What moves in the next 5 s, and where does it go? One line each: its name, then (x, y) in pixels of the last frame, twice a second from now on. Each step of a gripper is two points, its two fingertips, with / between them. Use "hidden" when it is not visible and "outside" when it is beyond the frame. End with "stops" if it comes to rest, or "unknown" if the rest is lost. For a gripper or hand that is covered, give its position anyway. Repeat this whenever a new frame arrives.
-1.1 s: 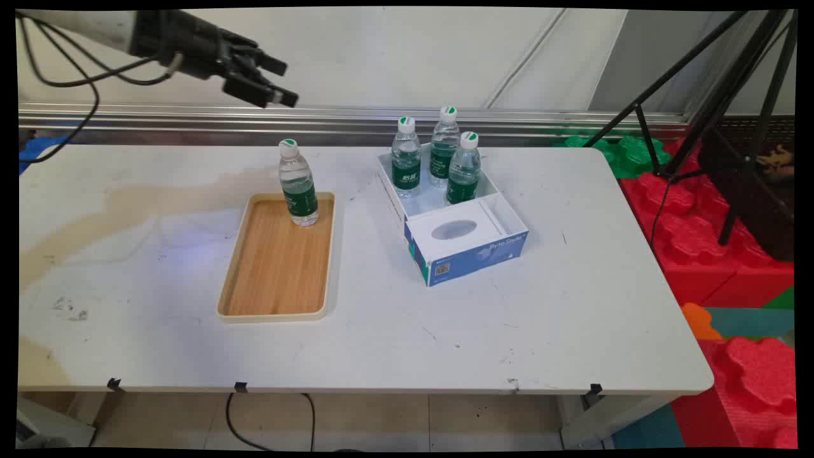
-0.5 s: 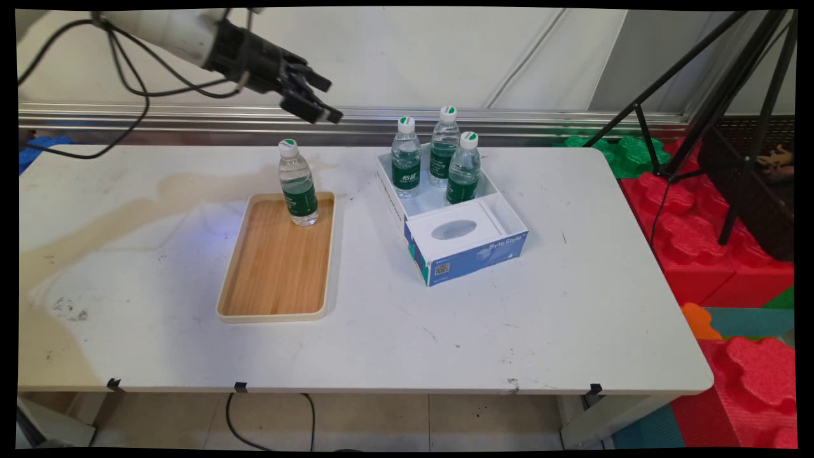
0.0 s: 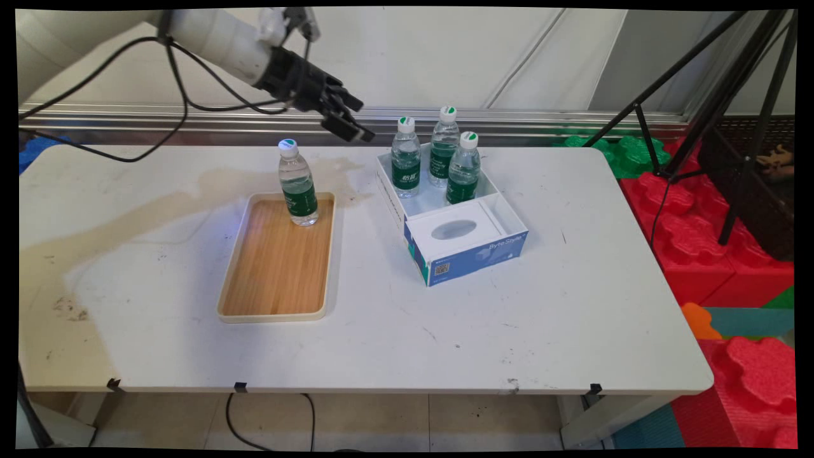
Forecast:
clear water bottle with green label: (406, 159) (406, 159) (406, 159) (407, 158) (407, 157) (403, 151) (393, 137) (371, 121) (329, 118) (282, 135) (239, 156)
black robot gripper: (373, 137)/(361, 107) (394, 151)/(383, 121) (403, 154)/(394, 128) (410, 157)/(405, 134) (417, 159)/(414, 139) (414, 154)/(411, 134) (404, 141)/(400, 120) (379, 124)/(376, 102) (335, 122)/(332, 99) (287, 137)/(285, 114) (244, 159)/(244, 135)

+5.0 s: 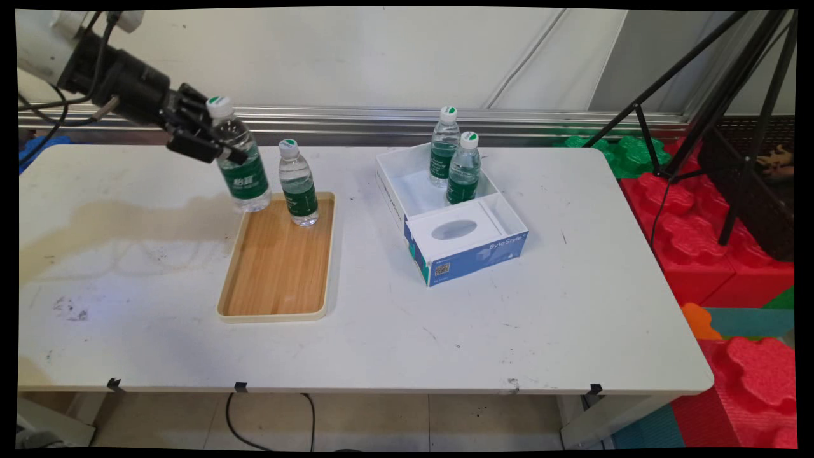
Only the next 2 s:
clear water bottle with green label: (239, 156) (226, 166) (236, 172) (247, 178) (258, 184)
black robot gripper: (244, 159)/(244, 135) (232, 169)/(232, 146) (242, 174)/(242, 153) (252, 180)/(252, 160) (263, 186)/(263, 167)

